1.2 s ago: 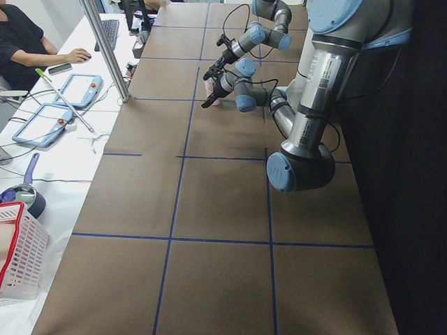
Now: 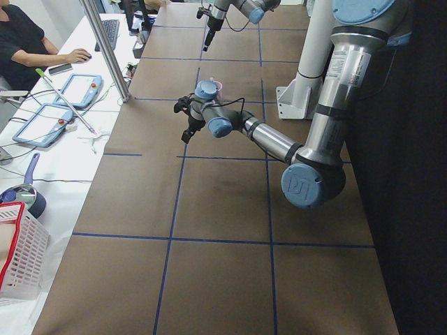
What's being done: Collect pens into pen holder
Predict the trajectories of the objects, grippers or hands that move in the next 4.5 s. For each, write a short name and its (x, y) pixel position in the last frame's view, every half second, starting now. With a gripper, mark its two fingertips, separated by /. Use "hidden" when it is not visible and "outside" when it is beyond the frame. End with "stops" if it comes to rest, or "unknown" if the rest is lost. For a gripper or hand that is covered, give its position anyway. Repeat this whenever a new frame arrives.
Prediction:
robot's left gripper: (186, 142)/(197, 131) (171, 170)/(183, 154) (169, 197)/(181, 177) (186, 221)/(194, 197) (191, 230)/(196, 205) (190, 234)/(195, 208) (192, 241)/(197, 216) (191, 236)/(197, 211) (192, 233)/(198, 208) (192, 233)/(199, 208)
robot's right gripper: (205, 53)/(208, 47) (203, 35)/(205, 28) (209, 16)/(208, 9) (222, 6)/outside (230, 2)/outside stops

